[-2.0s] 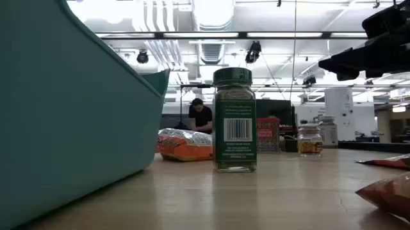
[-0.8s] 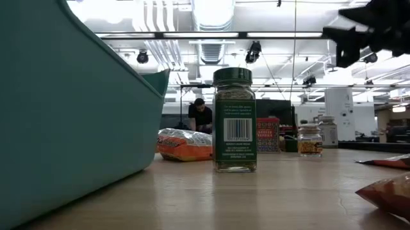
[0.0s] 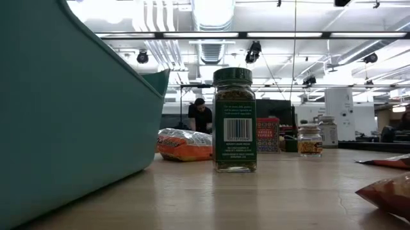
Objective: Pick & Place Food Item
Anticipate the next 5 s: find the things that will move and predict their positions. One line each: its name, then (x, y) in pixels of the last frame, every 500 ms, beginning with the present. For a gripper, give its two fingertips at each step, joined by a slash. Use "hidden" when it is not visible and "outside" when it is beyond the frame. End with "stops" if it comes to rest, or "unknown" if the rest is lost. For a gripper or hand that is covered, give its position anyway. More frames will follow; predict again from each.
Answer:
robot's right gripper: outside outside/(294, 4) (295, 6)/(286, 20) (327, 17)/(316, 40) outside outside/(380, 20) outside/(400, 36) outside outside outside outside

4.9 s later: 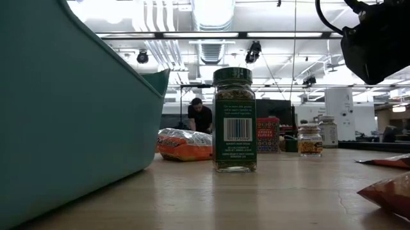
red beef ramen packet: (393, 195) (395, 197) (397, 195) (387, 165) (363, 158) stops
robot's right gripper: outside outside outside (376, 140)/(377, 140) (333, 139)/(333, 139) (331, 140)/(333, 143) (317, 121)/(324, 131) (314, 128)/(324, 140) (312, 140)/(324, 150) (320, 149)/(329, 156) (327, 153)/(328, 153)

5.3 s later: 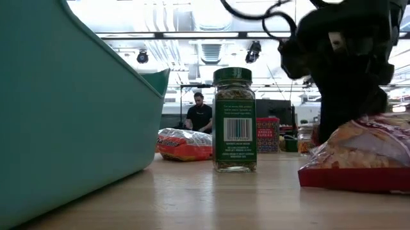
red beef ramen packet: (363, 155) (348, 97) (274, 55) (196, 14) (143, 37) (126, 71) hidden hidden hidden hidden hidden
robot's right gripper: (322, 143)/(322, 143) (303, 56)/(303, 57) outside outside outside (98, 42)/(98, 42) (100, 52)/(104, 57) (92, 26)/(102, 37) outside outside outside

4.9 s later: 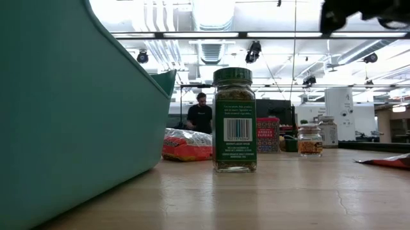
robot's left gripper: (101, 53)/(101, 53) (101, 53)/(101, 53) (101, 53)/(101, 53) (101, 53)/(101, 53) (101, 53)/(101, 53) (101, 53)/(101, 53) (108, 49)/(108, 49) (141, 59)/(141, 51) (167, 75)/(172, 64) (182, 111)/(189, 101) (183, 127)/(191, 122)
robot's right gripper: outside outside/(335, 5) outside stops

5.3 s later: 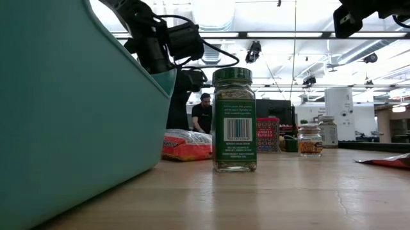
robot's left gripper: (179, 134)/(187, 129) (179, 134)/(184, 131) (180, 133)/(182, 132) (183, 132)/(183, 132) (190, 130)/(190, 130) (196, 127)/(196, 127) (195, 127)/(195, 127) (192, 129)/(196, 126) (181, 129)/(190, 116) (177, 141)/(186, 129) (178, 147)/(187, 134)

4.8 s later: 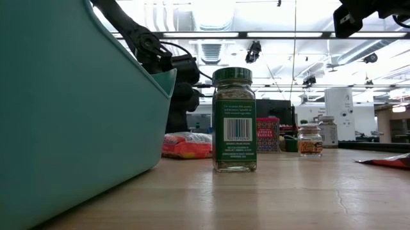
orange ramen packet: (186, 145) (186, 145) (187, 144) (187, 142) (188, 133) (189, 119) (191, 105) (178, 77) (161, 59) (143, 44) (124, 29)
robot's left gripper: (177, 148)/(186, 135) (180, 145)/(186, 136) (183, 141)/(186, 138) (184, 138)/(186, 136) (189, 115)/(190, 113) (191, 94)/(192, 92) (192, 80)/(193, 78) (180, 52)/(181, 50) (148, 15)/(148, 11) outside outside

